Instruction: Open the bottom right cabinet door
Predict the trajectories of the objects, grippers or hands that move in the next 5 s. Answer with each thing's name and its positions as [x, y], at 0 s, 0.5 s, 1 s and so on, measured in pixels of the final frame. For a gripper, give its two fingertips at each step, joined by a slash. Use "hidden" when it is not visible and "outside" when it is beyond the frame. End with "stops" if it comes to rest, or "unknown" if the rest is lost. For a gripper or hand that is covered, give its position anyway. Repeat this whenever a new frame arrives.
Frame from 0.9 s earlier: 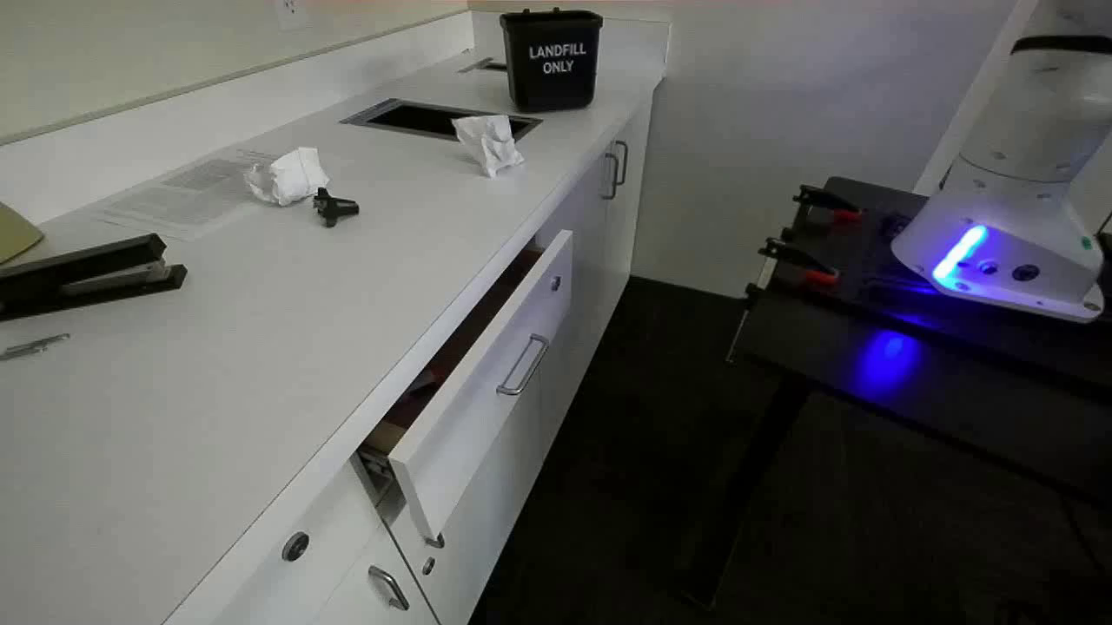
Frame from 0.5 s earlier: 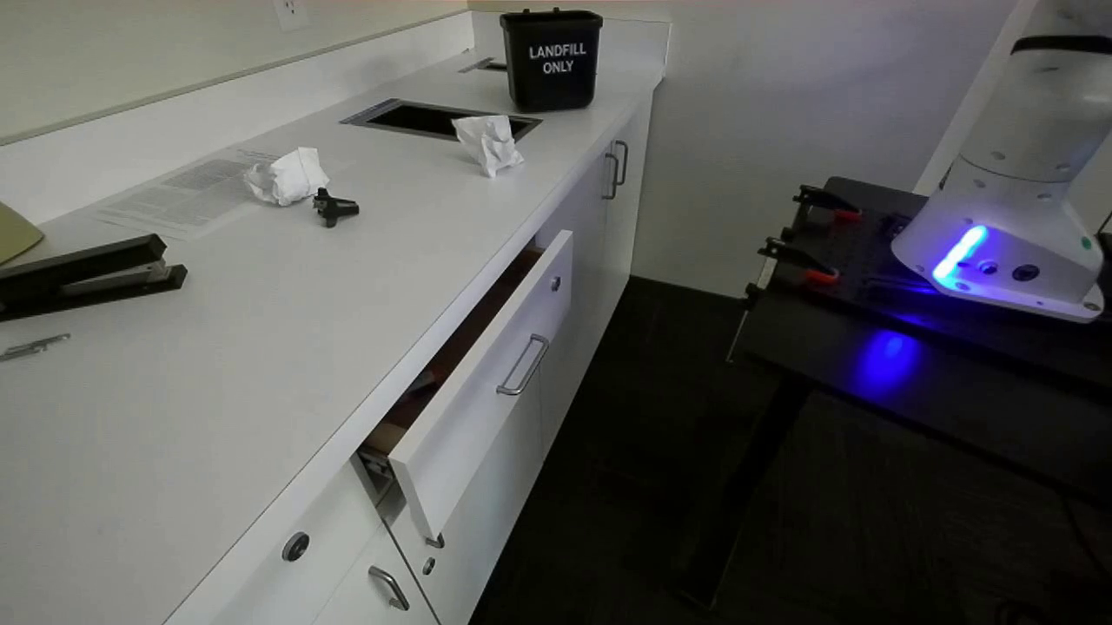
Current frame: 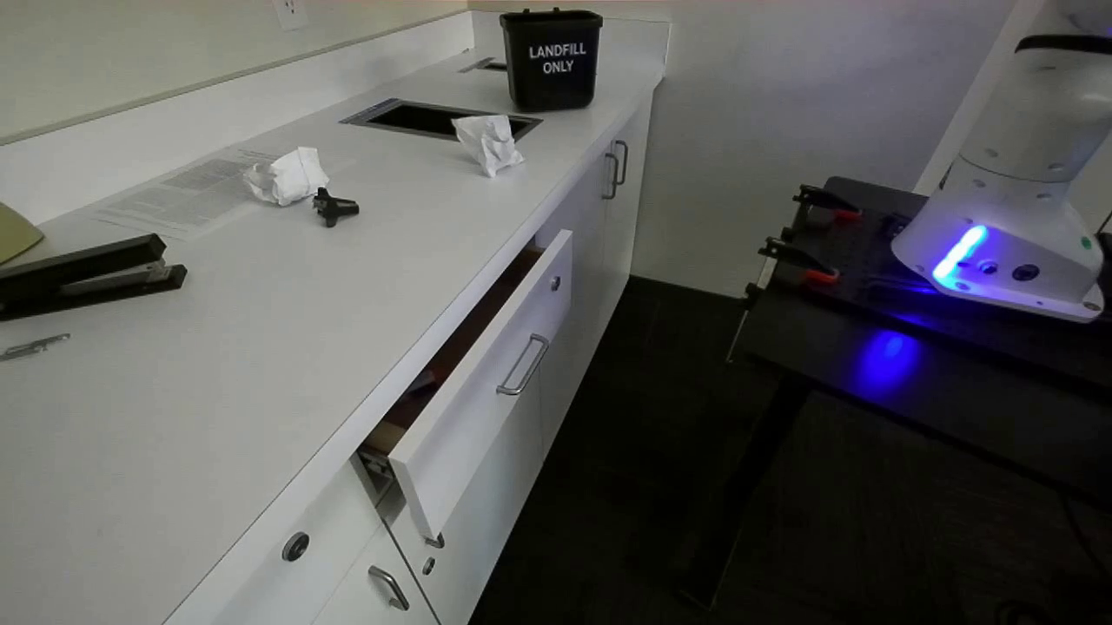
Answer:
gripper: outside [737, 43]/[705, 33] [714, 83]/[680, 66] [715, 91]/[680, 72] [711, 136]/[681, 112] [678, 156]/[656, 127] [664, 153]/[646, 125] [661, 154]/[646, 129] [647, 161]/[639, 142] [641, 164]/[636, 148] [628, 165]/[624, 152]

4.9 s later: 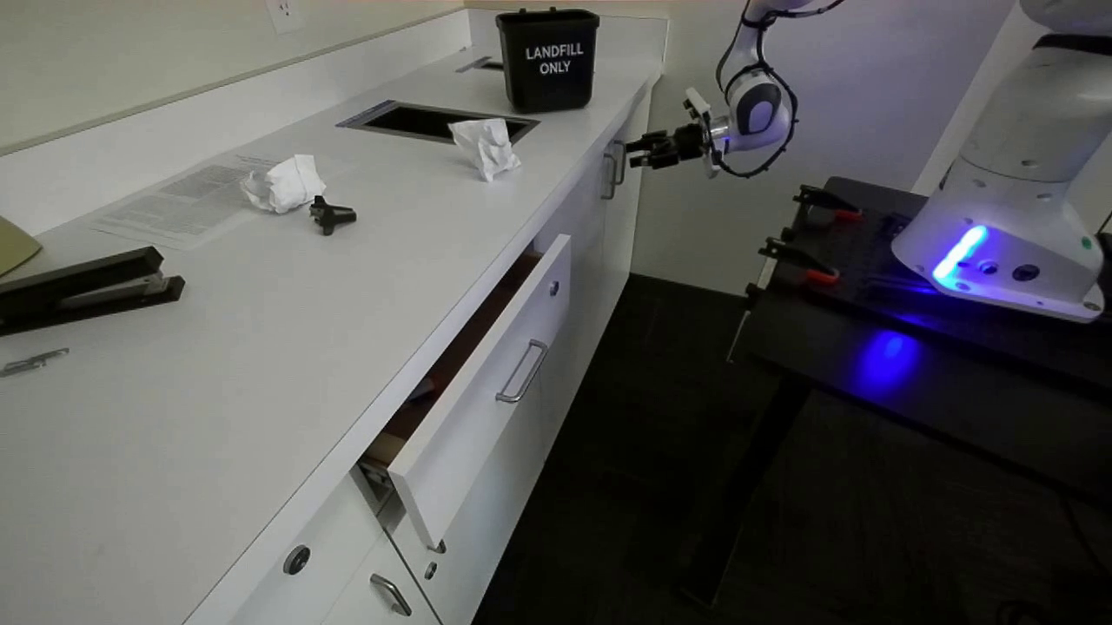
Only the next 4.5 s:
white cabinet door with metal handle: [622, 205] [622, 205] [625, 208] [635, 211] [659, 211] [682, 208] [694, 205] stops
gripper: [630, 165]/[626, 150] [620, 161]/[618, 156] [620, 158]/[619, 156] [647, 160]/[646, 158] [692, 161]/[691, 159] [744, 152]/[742, 150] [763, 145]/[762, 143] [781, 146]/[772, 134] [792, 102]/[769, 80] [784, 64]/[755, 39]

